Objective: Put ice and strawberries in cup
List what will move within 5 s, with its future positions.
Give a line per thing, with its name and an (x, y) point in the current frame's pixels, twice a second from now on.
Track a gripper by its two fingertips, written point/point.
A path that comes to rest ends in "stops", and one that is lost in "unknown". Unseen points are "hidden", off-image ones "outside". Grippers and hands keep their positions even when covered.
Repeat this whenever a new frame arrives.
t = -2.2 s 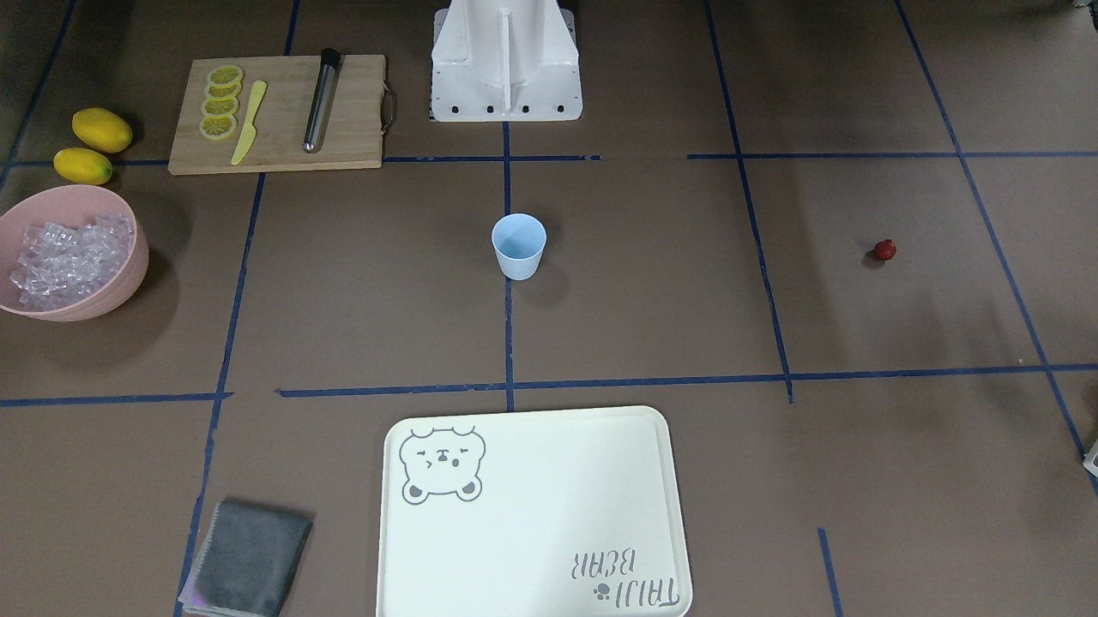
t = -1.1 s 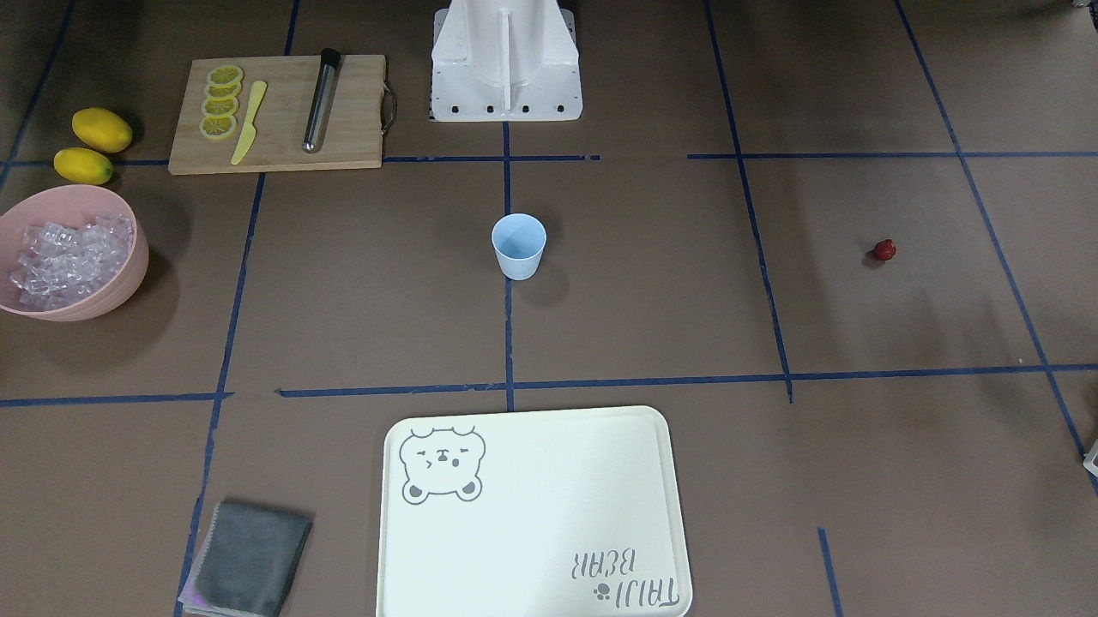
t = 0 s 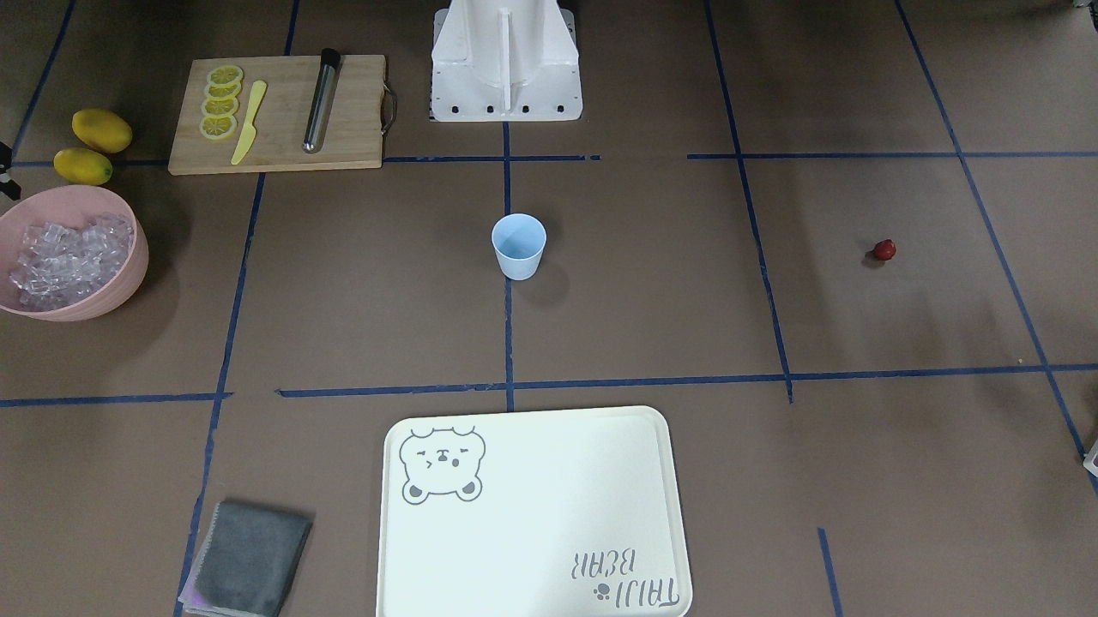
clear ice cube: (53, 238) (53, 238) (53, 238) (53, 238) (53, 238) (53, 238) (37, 232) (57, 220) (185, 210) (313, 201) (424, 199)
left gripper: (17, 197)/(0, 216) (50, 211)/(0, 228) (63, 217)/(1, 234) (72, 222)/(5, 239) (70, 226)/(18, 240) (68, 231)/(32, 241) (52, 229)/(24, 237) (72, 220)/(45, 226) (201, 211)/(172, 217) (329, 202)/(300, 207) (439, 201)/(410, 205)

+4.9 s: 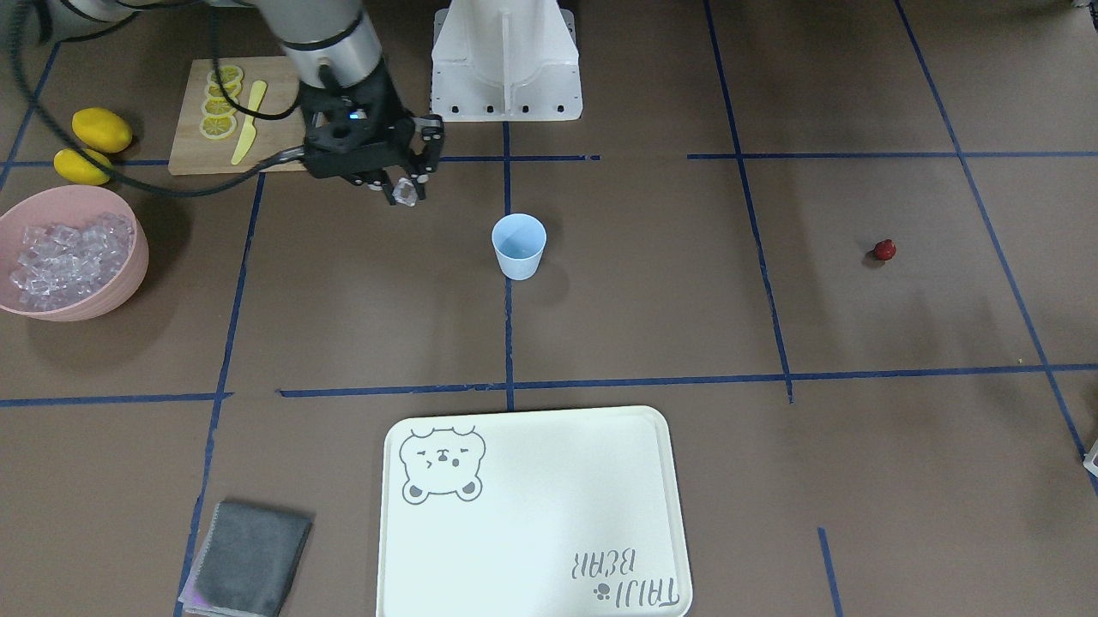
clear ice cube: (405, 194) (472, 211) (517, 227) (517, 241) (518, 254) stops
left gripper: (420, 195)/(391, 201) (485, 214)/(458, 217) (530, 227)/(497, 229) (535, 228)/(481, 231) (524, 230)/(451, 234) (390, 230)/(313, 244) (257, 231)/(174, 253) (130, 232)/(44, 263) (102, 244)/(26, 270) (73, 255)/(8, 276) (69, 260)/(8, 278)

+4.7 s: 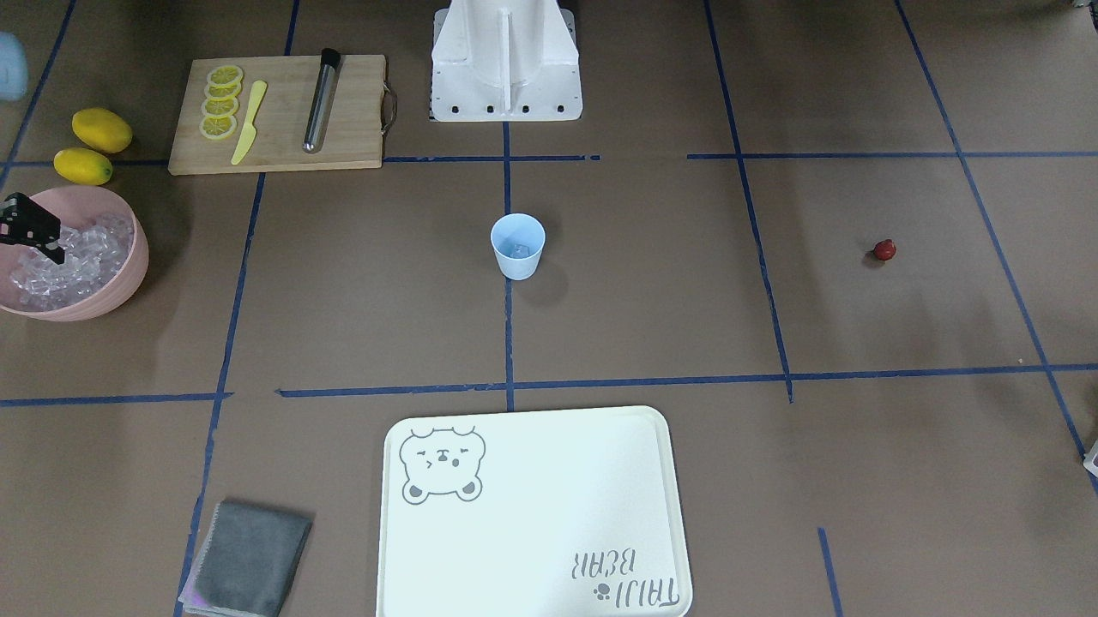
clear ice cube: (67, 264) (67, 264) (67, 264) (67, 264) (69, 262) (88, 243) (172, 223) (337, 199) (503, 176) (515, 188) (519, 203)
left gripper: (60, 260)/(0, 279) (76, 260)/(14, 277) (92, 259)/(28, 275) (89, 261)/(43, 273) (83, 262)/(59, 269) (104, 246)/(76, 251) (188, 227)/(160, 232) (353, 206)/(326, 209) (517, 184)/(493, 186) (528, 197)/(504, 199) (532, 211)/(508, 213)

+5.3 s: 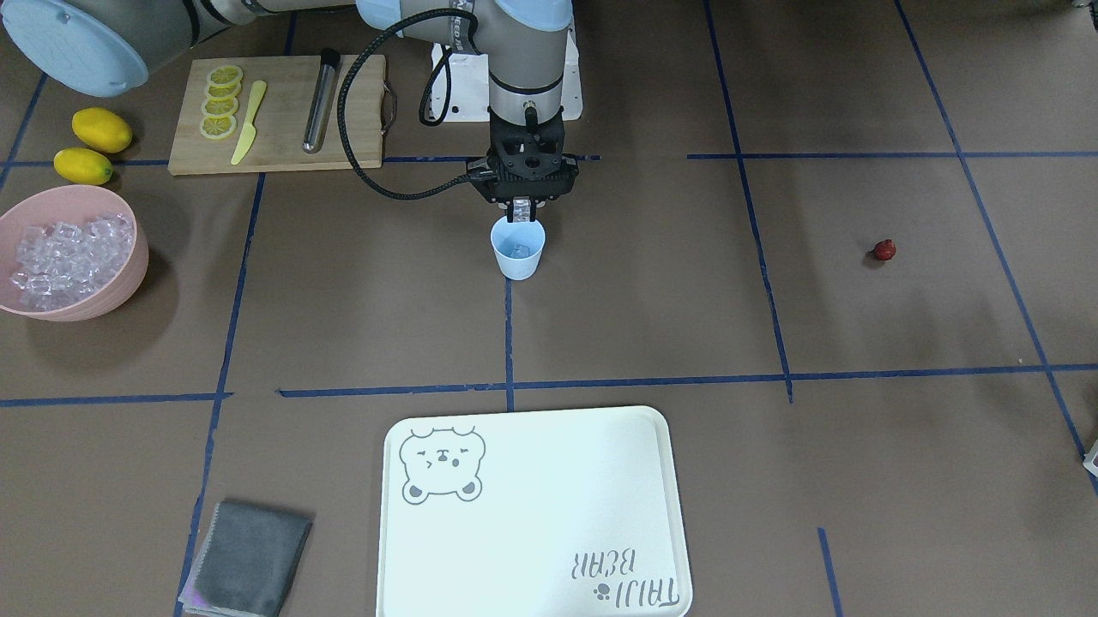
clear ice cube: (522, 211) (521, 227) (520, 242) stops
left gripper: (534, 219)/(510, 221) (531, 215)/(488, 217) (528, 210)/(466, 213) (467, 209)/(392, 216) (348, 211)/(267, 227) (228, 214)/(142, 237) (144, 209)/(58, 235) (79, 203)/(5, 228) (81, 216)/(9, 239) (97, 232)/(20, 254) (109, 237)/(34, 258)

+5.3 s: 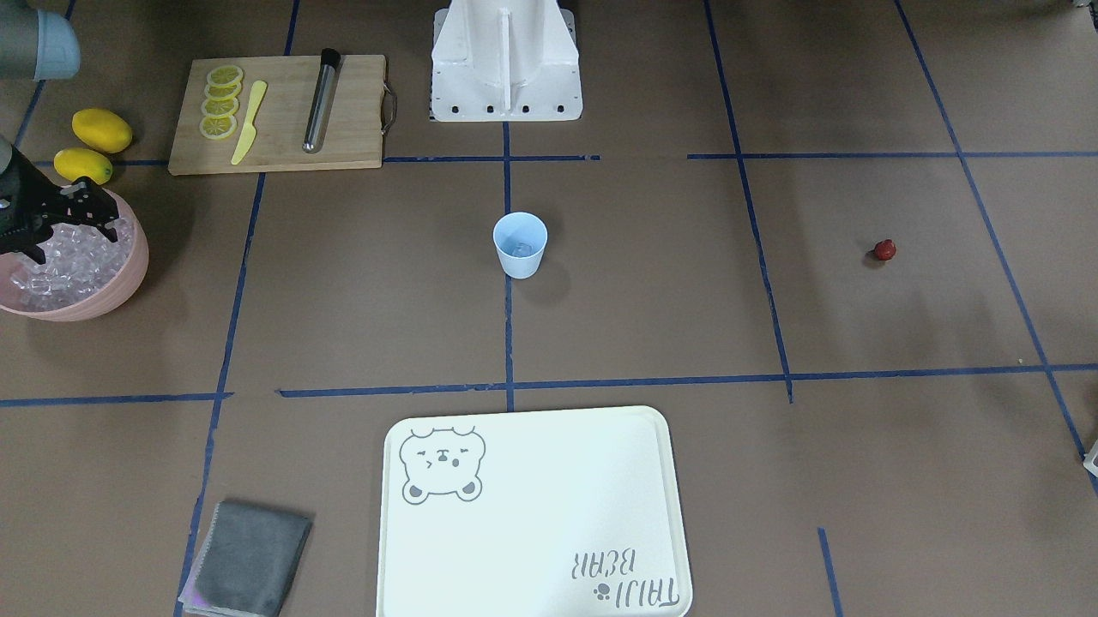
clear ice cube: (94, 262) (94, 262) (94, 262) (94, 256) (93, 244) (85, 238) (101, 231) (238, 219) (366, 193) (454, 181) (479, 192)
left gripper: (115, 240)/(41, 260) (113, 247)/(57, 263) (111, 255)/(73, 266) (109, 253)/(82, 261) (105, 243)/(83, 250) (97, 236)/(74, 243) (113, 230)/(90, 237) (251, 220)/(226, 226) (379, 195)/(354, 200) (466, 185)/(442, 188) (491, 196)/(468, 198)

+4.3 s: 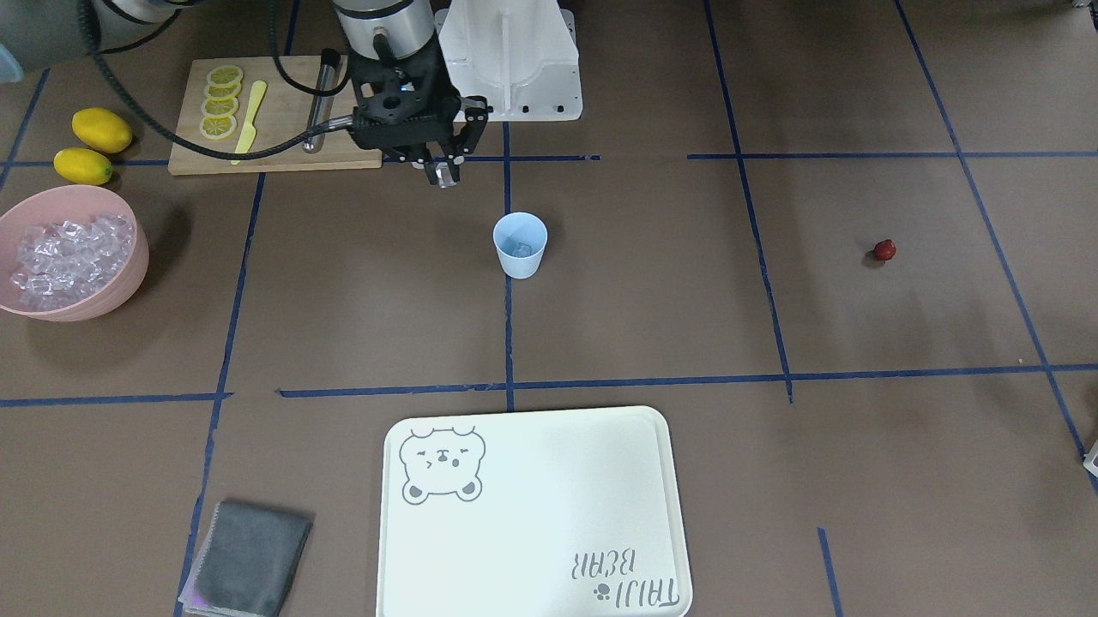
clear ice cube: (444, 177) (469, 188) (494, 199) (514, 211) (516, 228) (519, 244) stops
left gripper: (456, 180)/(432, 183) (481, 192)/(458, 194) (506, 203)/(483, 204) (527, 213)/(502, 213) (536, 216)/(498, 218) (545, 219)/(495, 222) (490, 240)/(432, 247) (411, 269)/(347, 279) (332, 298)/(262, 312) outside outside

